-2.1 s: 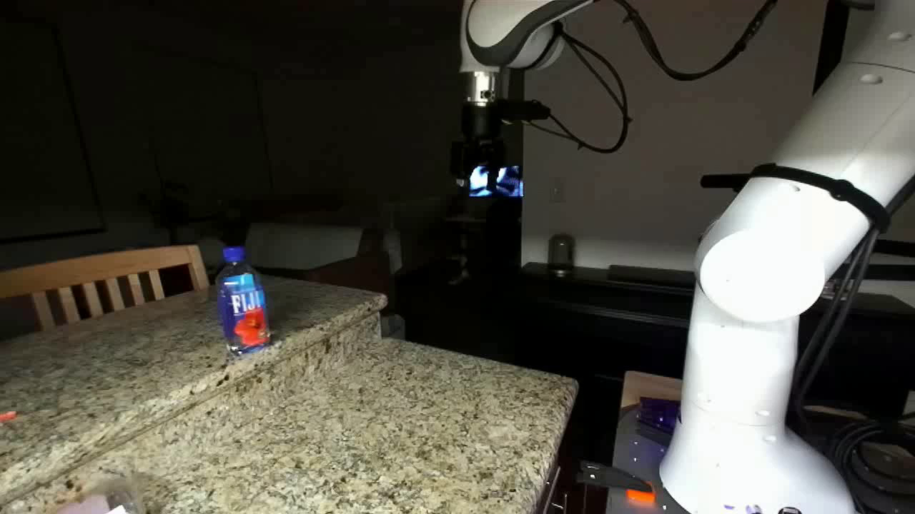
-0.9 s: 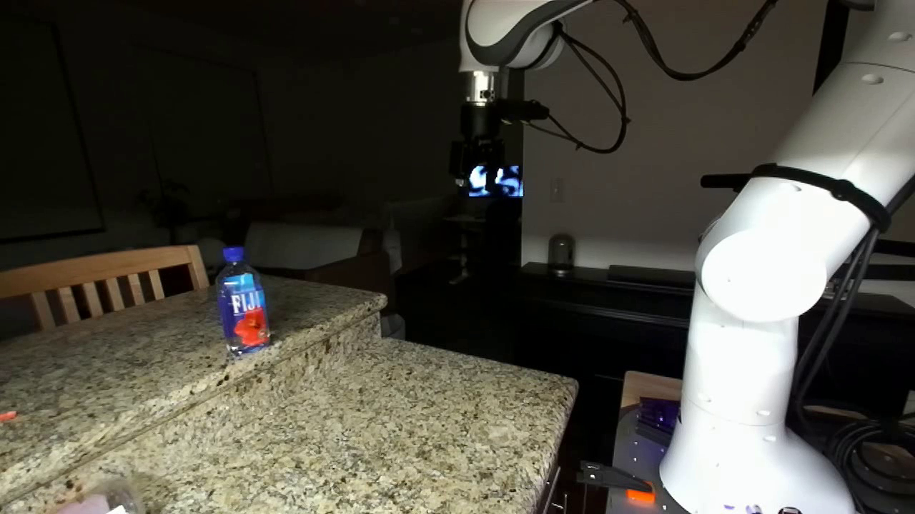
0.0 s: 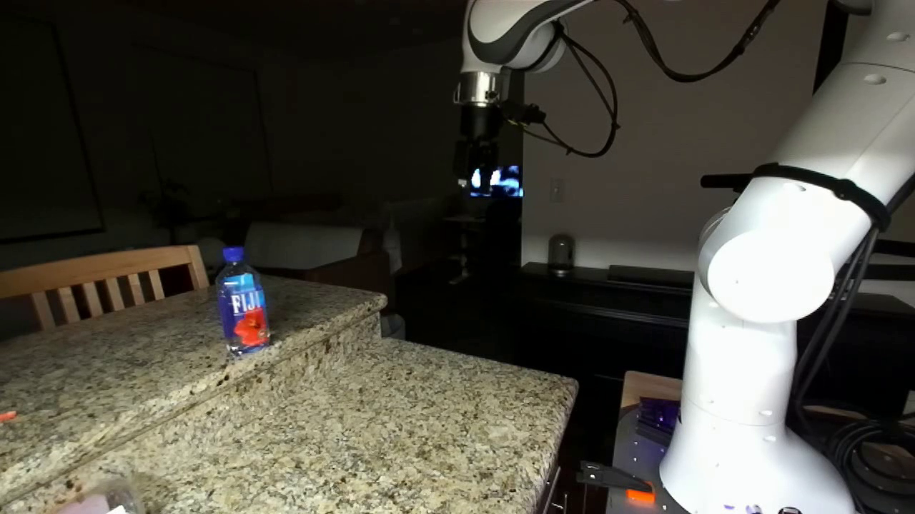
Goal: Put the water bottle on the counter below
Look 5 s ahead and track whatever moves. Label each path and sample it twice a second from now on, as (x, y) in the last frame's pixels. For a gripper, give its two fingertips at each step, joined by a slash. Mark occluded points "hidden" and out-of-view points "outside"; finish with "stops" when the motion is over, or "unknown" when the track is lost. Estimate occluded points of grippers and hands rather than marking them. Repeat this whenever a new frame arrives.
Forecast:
gripper: (484, 195)/(465, 200) (484, 195)/(465, 200) (473, 194)/(454, 201) (422, 206)/(400, 216) (359, 210)/(329, 222) (348, 211)/(317, 223) (282, 227)/(243, 237) (245, 242)/(202, 252) (243, 253)/(206, 263) (244, 260)/(217, 268) (227, 263)/(222, 264)

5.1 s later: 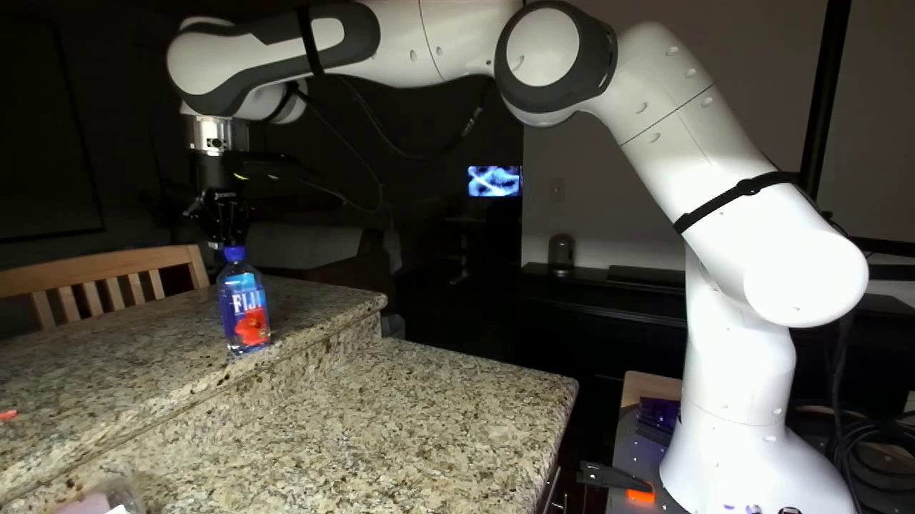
Fiji water bottle: (243, 306) (243, 306) (243, 306) (243, 306) (241, 306) (237, 305) (237, 304) (264, 289) (320, 292) (374, 342) (407, 376)
gripper: (225, 262)/(223, 263) (237, 257)/(218, 262) (249, 251)/(209, 262) (258, 259)/(221, 271) (245, 263)/(226, 269) (240, 262)/(224, 268) (239, 260)/(224, 265) (261, 239)/(246, 244) (319, 246)/(307, 249) (372, 288)/(364, 294) (422, 343)/(420, 351)

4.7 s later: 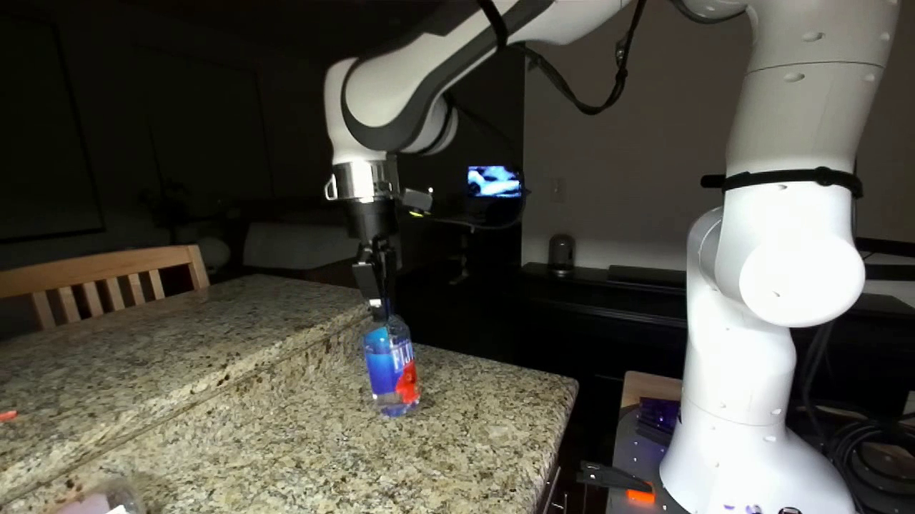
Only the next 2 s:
Fiji water bottle: (390, 363) (415, 383) (440, 404) stops
gripper: (387, 313)/(381, 319) (431, 344)/(432, 352) (434, 333)/(440, 346) (440, 291)/(454, 306) (436, 249)/(435, 260)

